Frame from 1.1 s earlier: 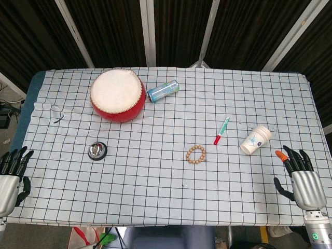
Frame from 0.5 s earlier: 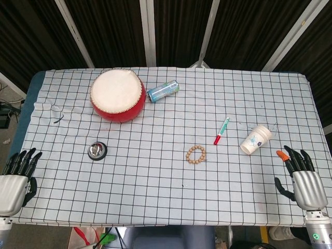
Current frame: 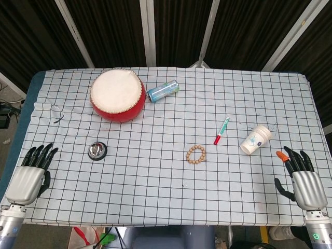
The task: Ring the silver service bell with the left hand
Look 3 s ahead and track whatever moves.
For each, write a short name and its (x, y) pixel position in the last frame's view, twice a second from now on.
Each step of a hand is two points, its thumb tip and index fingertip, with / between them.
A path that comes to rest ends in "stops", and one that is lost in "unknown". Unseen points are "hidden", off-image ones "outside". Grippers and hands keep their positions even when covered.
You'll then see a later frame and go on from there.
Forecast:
left robot hand: (47, 171)/(58, 148) (82, 157)/(94, 139) (95, 154)/(104, 137) (97, 155)/(106, 138) (96, 155)/(105, 138) (83, 154)/(91, 136) (36, 158)/(43, 134)

